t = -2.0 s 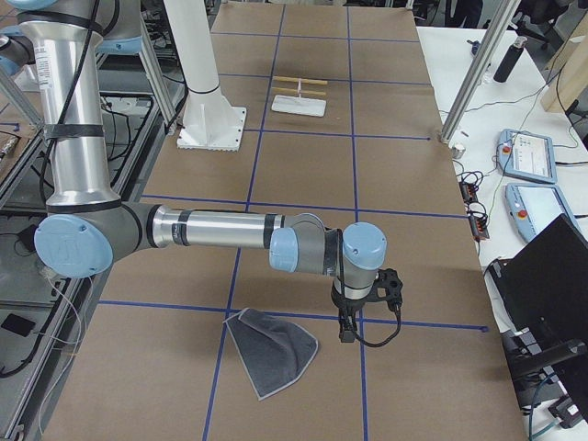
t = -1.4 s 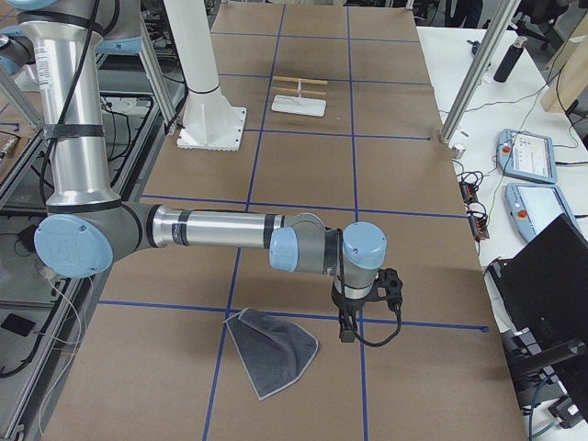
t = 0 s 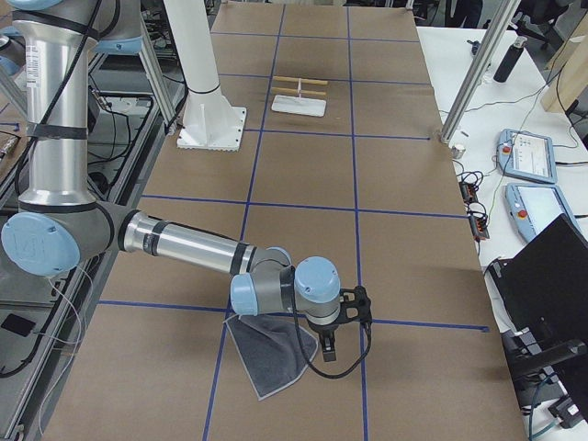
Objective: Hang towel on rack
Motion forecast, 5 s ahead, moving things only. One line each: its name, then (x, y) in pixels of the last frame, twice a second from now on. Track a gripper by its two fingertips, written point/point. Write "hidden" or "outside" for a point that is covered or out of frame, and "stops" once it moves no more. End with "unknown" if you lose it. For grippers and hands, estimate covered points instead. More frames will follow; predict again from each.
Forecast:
dark grey towel: (271, 351) (271, 351) (271, 351) (271, 351) (271, 351) (273, 350) (283, 343) (294, 335) (316, 288) (339, 233) (362, 179)
robot's left gripper: outside outside outside outside outside outside outside outside outside outside (372, 6)/(368, 13)
robot's right gripper: (325, 318)/(330, 352) (311, 337)/(305, 372) (301, 358)/(288, 390) (303, 356)/(290, 379) (300, 356)/(291, 370) (296, 358)/(289, 368) (298, 356)/(297, 357) (318, 329)/(318, 329) (360, 268)/(360, 268) (372, 194)/(373, 195) (370, 154)/(371, 154)

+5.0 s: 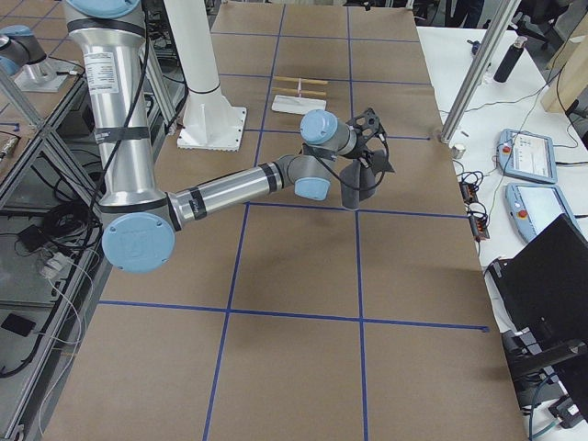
dark grey towel: (362, 179) (349, 147) (335, 116) (331, 112) (327, 109) stops
robot's left gripper: (372, 6)/(368, 13) (370, 23)/(374, 26) (367, 42)/(376, 44) (359, 59)/(369, 62) (345, 78)/(352, 82) (341, 82)/(347, 85) (337, 83)/(343, 87) (335, 86)/(339, 89) stops
robot's right gripper: (370, 154)/(371, 154) (365, 123)/(365, 123) (340, 100)/(341, 100) (329, 91)/(330, 92) (327, 89)/(328, 89) (328, 90)/(328, 90) (328, 91)/(328, 92) (329, 91)/(329, 91) (329, 90)/(329, 90) (329, 89)/(330, 89) (326, 80)/(330, 85)

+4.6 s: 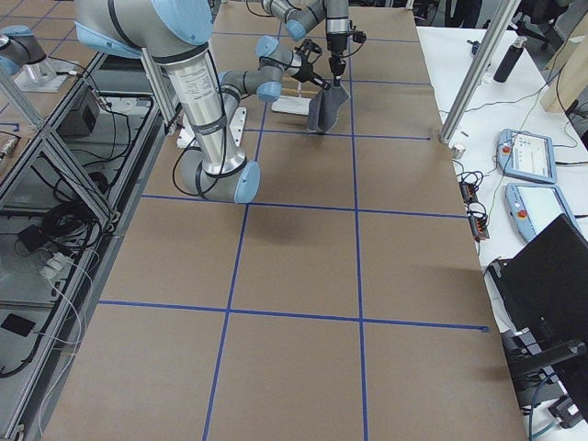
dark grey towel: (325, 107) (324, 106) (322, 104) (315, 100) (312, 95) (314, 91) (315, 89) (315, 89) (315, 89) (315, 91) (314, 94)
robot's left gripper: (337, 87)/(337, 88) (338, 85)/(338, 85) (332, 79)/(333, 79) (317, 82)/(317, 82) (318, 72)/(318, 73) (323, 65)/(323, 65) (323, 64)/(323, 65) (322, 65)/(322, 65) (322, 67)/(322, 67) (327, 62)/(323, 68) (342, 44)/(335, 53)
robot's right gripper: (329, 88)/(329, 89) (326, 78)/(332, 85) (343, 94)/(351, 111) (373, 129)/(377, 149) (394, 171)/(402, 192) (402, 214)/(413, 237) (404, 233)/(415, 259) (403, 249)/(415, 275) (401, 253)/(414, 280) (400, 257)/(412, 285) (380, 286)/(388, 316)

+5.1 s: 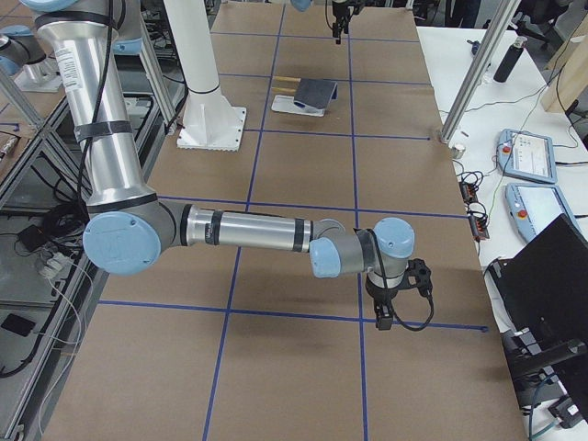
robot's left gripper: (346, 34)/(339, 44) (356, 3)/(348, 13) outside outside outside stops
robot's right gripper: (373, 295)/(380, 326) (365, 307)/(371, 340) (369, 304)/(373, 337) (366, 305)/(371, 339) (366, 302)/(371, 337) (364, 299)/(370, 332) (361, 299)/(370, 332) (357, 301)/(365, 335) (353, 303)/(361, 337) (351, 305)/(358, 339) (348, 307)/(355, 341)

